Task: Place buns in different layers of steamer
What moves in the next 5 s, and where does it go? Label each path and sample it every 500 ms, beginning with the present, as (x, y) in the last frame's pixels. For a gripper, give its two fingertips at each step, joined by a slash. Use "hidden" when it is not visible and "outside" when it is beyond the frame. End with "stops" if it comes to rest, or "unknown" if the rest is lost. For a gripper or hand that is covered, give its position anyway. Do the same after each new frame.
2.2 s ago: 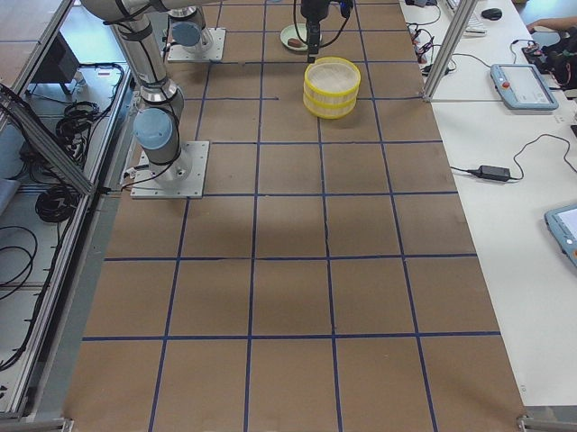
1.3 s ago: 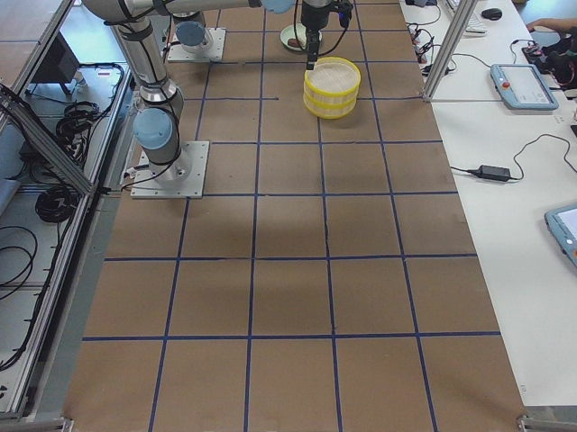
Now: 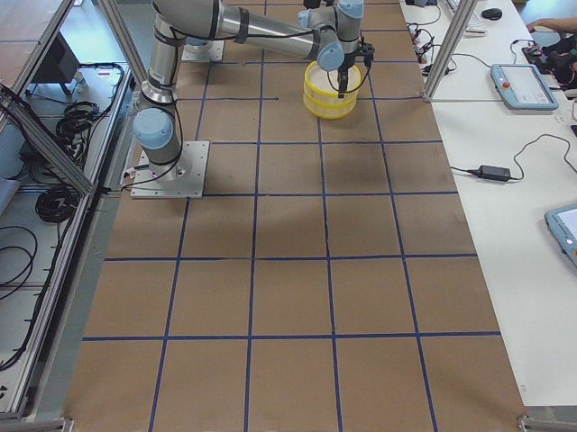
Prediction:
right gripper: (341, 98)/(341, 91) (337, 100)/(337, 93) (334, 103)/(334, 97) (331, 106)/(331, 101) (328, 109)/(328, 105) (325, 111)/(325, 107) (326, 108)/(326, 105) (331, 103)/(331, 99) (337, 95)/(337, 92) stops
left gripper: (307, 30)/(307, 23) (310, 34)/(310, 29) (315, 44)/(315, 38) (321, 56)/(321, 50) (327, 69)/(327, 63) (331, 84)/(331, 77) (330, 80)/(330, 73) (321, 61)/(321, 54) (307, 37)/(307, 31) (301, 32)/(301, 26) (299, 38)/(299, 32)

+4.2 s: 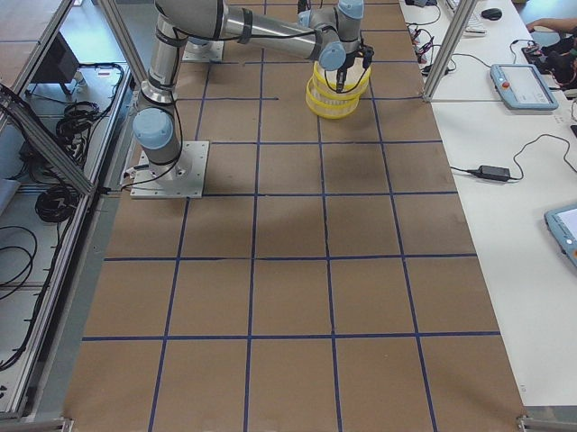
right gripper: (339, 93)/(339, 90) (337, 95)/(337, 92) (335, 98)/(335, 94) (333, 99)/(333, 95) (332, 99)/(332, 93) (332, 94)/(332, 87) (329, 78)/(329, 70) (326, 74)/(326, 66) (323, 71)/(323, 64) stops
left gripper: (302, 29)/(302, 23) (300, 34)/(300, 28) (298, 40)/(298, 34) (299, 34)/(299, 29) (300, 23)/(300, 18) outside outside outside outside (335, 52)/(334, 45) outside

